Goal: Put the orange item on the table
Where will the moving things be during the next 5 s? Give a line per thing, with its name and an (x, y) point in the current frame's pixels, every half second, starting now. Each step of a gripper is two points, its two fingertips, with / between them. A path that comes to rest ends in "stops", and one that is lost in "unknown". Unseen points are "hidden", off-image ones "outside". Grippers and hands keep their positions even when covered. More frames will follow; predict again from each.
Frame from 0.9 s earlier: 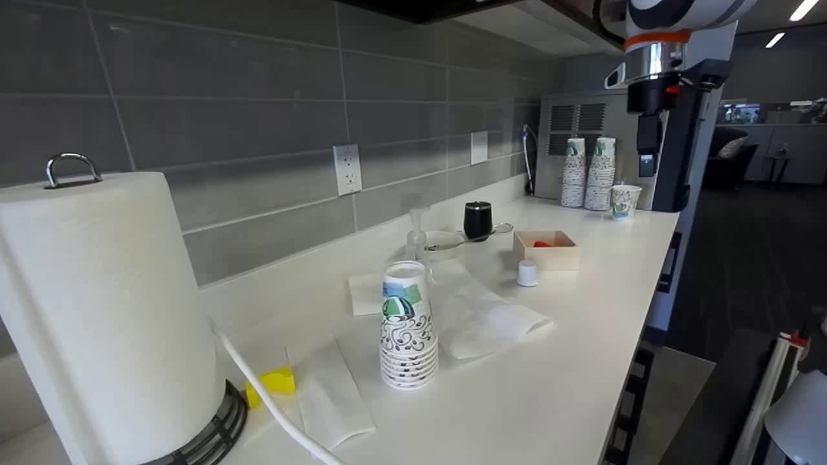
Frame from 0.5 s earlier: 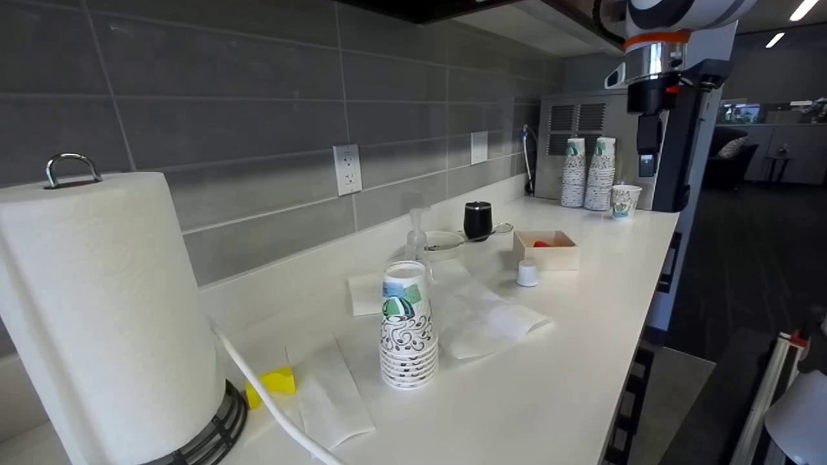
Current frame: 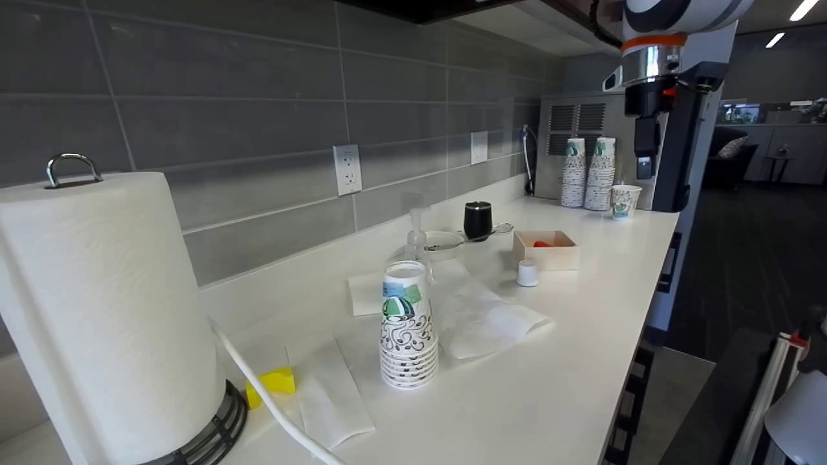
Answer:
small orange item: (543, 251) (543, 251) (543, 251) (543, 251) (543, 251) (543, 251) (545, 246) (545, 235) (528, 220) (498, 217) (486, 229)
gripper: (648, 176)/(645, 179) (630, 186)/(612, 192) (597, 197)/(573, 202) (570, 216)/(545, 221) (560, 232)/(536, 238) (549, 244)/(535, 247) (544, 245)/(538, 246) (546, 230)/(540, 231) (532, 213)/(526, 214) (499, 209)/(493, 209) (489, 224)/(483, 224)

